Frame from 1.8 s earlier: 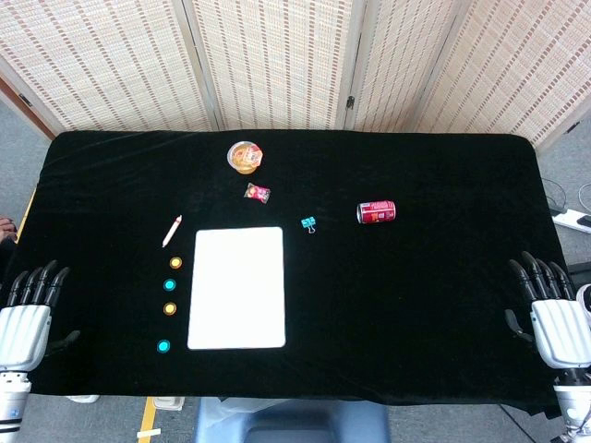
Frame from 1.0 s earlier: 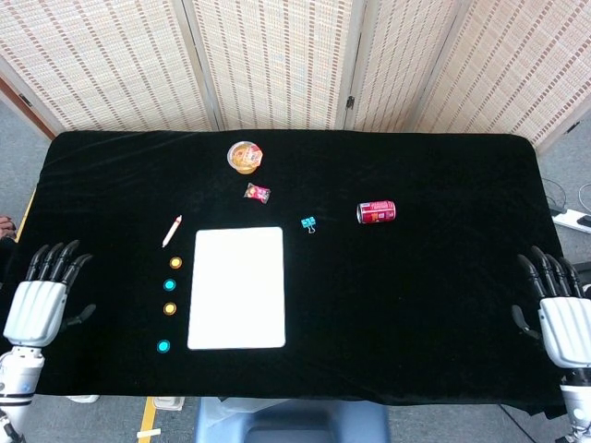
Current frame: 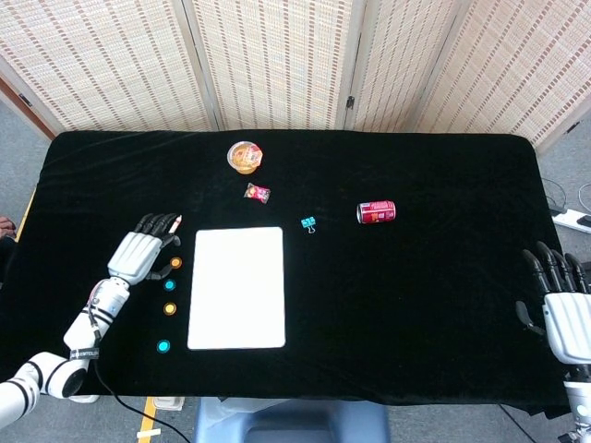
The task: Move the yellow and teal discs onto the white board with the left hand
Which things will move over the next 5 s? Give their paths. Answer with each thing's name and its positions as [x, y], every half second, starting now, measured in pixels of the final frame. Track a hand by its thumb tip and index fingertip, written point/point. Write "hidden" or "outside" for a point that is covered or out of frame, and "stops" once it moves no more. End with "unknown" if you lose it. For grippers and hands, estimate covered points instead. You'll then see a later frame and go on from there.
yellow disc: [175, 263] [175, 263] [175, 263] [175, 263] [178, 259] [197, 262] [201, 267] stops
left hand: [172, 266]/[178, 244] [181, 269]/[187, 248] [177, 271]/[183, 253] [176, 270]/[180, 255] [178, 266]/[183, 253] [195, 269]/[203, 256] [198, 273]/[210, 255] [183, 281]/[195, 263] [170, 305]/[182, 285] [169, 315]/[180, 297] [170, 315]/[178, 300]
right hand: [518, 302]/[525, 250] [520, 303]/[525, 251] [521, 303]/[527, 252] [524, 304]/[531, 253] [525, 304]/[533, 252] [528, 305]/[537, 253] [529, 306]/[538, 255] [524, 305]/[532, 253] [518, 305]/[526, 253] stops

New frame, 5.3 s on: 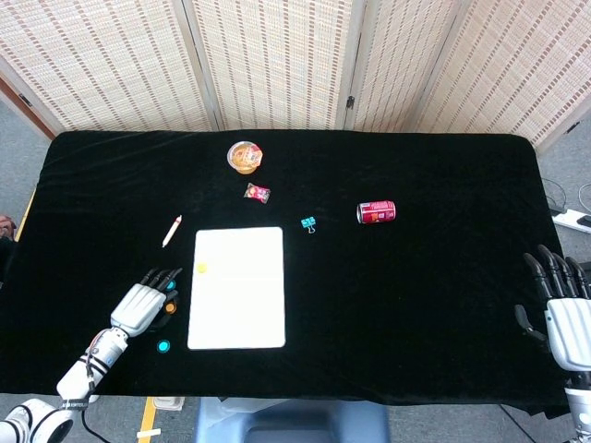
yellow disc: [170, 308] [178, 297] [201, 278] [218, 270] stops
left hand: [170, 315]/[176, 301] [178, 305]/[184, 291] [200, 286]/[208, 272] [218, 279]/[226, 265] [220, 276]/[227, 263] [219, 276]/[230, 258] [192, 276]/[201, 256] [169, 288]/[176, 271] [170, 291]/[176, 276] [169, 292]/[174, 279] [173, 289]/[178, 276]
right hand: [518, 305]/[525, 254] [519, 305]/[527, 254] [521, 305]/[530, 254] [525, 305]/[534, 254] [527, 305]/[537, 254] [528, 305]/[538, 254] [523, 303]/[532, 252] [517, 303]/[526, 251] stops

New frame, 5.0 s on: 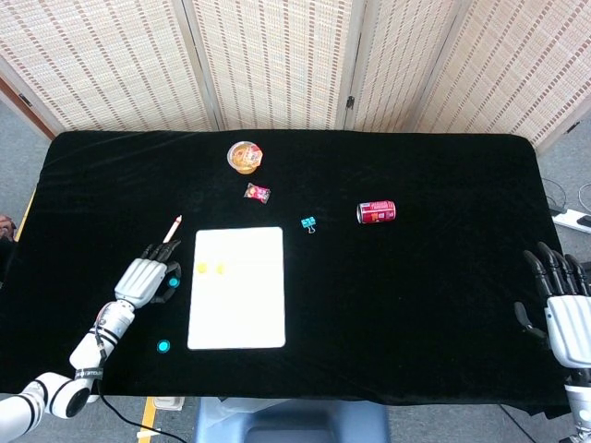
teal disc: [174, 282] [193, 291] [203, 299] stops
teal disc: [163, 346] [163, 346] [163, 346] [163, 346] [163, 346] [163, 346] [163, 346] [163, 346] [165, 343] [168, 338] [197, 314]
left hand: [173, 289]/[178, 276] [193, 298]/[200, 285] [201, 308]/[210, 293] [191, 310]/[201, 295] [173, 316]/[184, 299] [158, 342]/[170, 325] [161, 352]/[172, 336] [160, 353]/[170, 338] [161, 350]/[170, 336] [164, 344]/[171, 331] [192, 320]/[202, 307]

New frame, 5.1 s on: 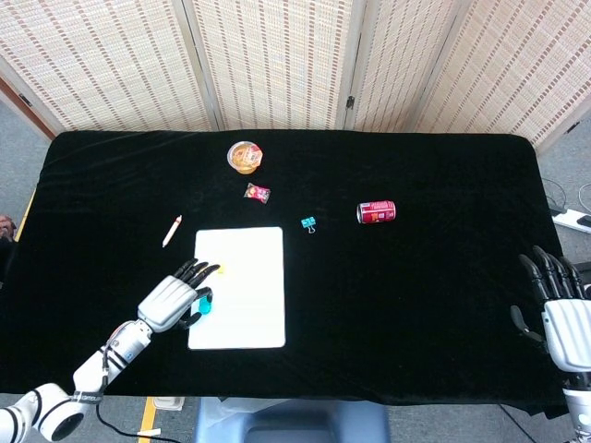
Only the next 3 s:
teal disc: [204, 308] [219, 304] [228, 302] [225, 302] stops
left hand: [199, 315]/[210, 301] [214, 311]/[224, 297] [224, 308]/[233, 295] [221, 308]/[230, 295] [219, 308]/[230, 293] [209, 297]/[224, 271] [156, 279]/[162, 245]

